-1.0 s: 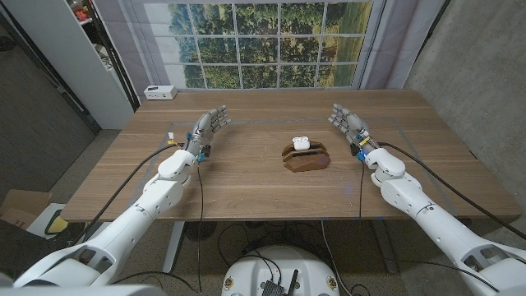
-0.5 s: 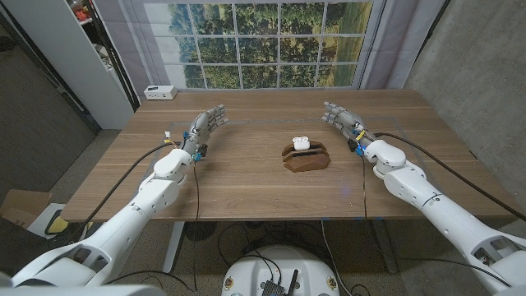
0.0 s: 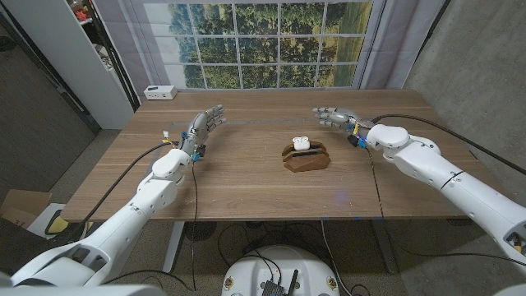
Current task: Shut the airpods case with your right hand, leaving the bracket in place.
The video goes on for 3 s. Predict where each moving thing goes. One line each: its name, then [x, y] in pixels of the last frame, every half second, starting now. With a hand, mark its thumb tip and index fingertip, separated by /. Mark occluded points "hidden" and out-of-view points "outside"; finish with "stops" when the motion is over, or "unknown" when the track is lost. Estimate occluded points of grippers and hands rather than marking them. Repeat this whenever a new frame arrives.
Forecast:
right robot hand: [323, 118]/[313, 109] [312, 133]/[307, 123] [310, 138]/[305, 128] [307, 143]/[302, 134] [304, 146]/[297, 138] [304, 144]/[297, 136] [305, 140]/[298, 128]

